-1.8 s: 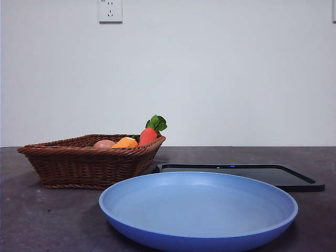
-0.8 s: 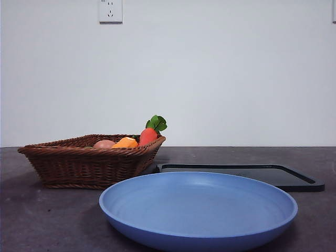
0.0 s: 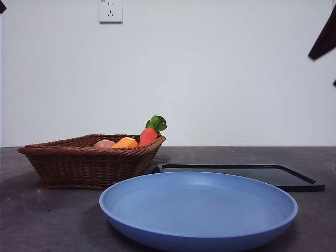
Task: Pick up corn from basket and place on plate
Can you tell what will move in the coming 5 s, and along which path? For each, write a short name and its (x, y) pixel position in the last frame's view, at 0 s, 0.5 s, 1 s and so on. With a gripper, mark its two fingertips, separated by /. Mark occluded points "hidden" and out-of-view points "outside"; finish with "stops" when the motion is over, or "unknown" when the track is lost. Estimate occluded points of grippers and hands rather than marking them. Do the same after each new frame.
blue plate: (198, 210) (199, 210) (209, 209) (223, 189) (258, 102) (276, 82) (278, 82) (278, 82) (275, 87) (238, 133) (224, 128)
orange corn cob: (124, 146) (124, 146) (124, 146) hidden (124, 146) (124, 146) (124, 147) (124, 148) (119, 131) (151, 62) (209, 114)
left gripper: (6, 8)/(2, 12) (6, 8)/(2, 12) (16, 11)/(12, 15) (38, 22)/(19, 41) (109, 79)/(78, 95) (131, 134)/(101, 142) (131, 146)/(107, 151) (129, 151)/(110, 152) (128, 134)/(106, 135) (160, 57)/(142, 74) (217, 110)/(185, 122)
right gripper: (310, 57)/(334, 85) (266, 153)/(295, 174) (272, 173)/(290, 185) (284, 169)/(292, 175) (326, 92)/(329, 100) outside outside outside outside (290, 139)/(295, 143) (277, 123)/(283, 126)

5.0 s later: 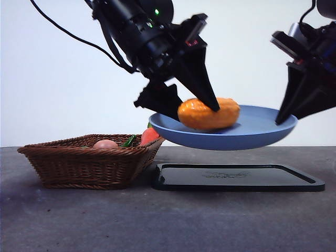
blue plate: (224, 128) (227, 130) (230, 131) (237, 140) (236, 157) (232, 166) stops
orange corn cob: (209, 114) (210, 117) (219, 120) (240, 132) (244, 151) (239, 162) stops
left gripper: (217, 110)/(185, 122) (219, 112)/(188, 125) (222, 93)/(194, 113) (221, 44)/(195, 73) (218, 20)/(192, 53) (216, 18)/(191, 50) (215, 20)/(190, 51) (205, 32)/(197, 41) (211, 27)/(207, 31) (194, 14)/(190, 18) outside
right gripper: (277, 123)/(282, 126) (282, 127)/(287, 130) (285, 128)/(289, 132) (289, 136)/(294, 140) (285, 153)/(290, 157) (282, 146)/(296, 152) (292, 67)/(316, 81) (318, 54)/(328, 60) (317, 57)/(323, 62) (294, 37)/(299, 42) (276, 12)/(280, 16)

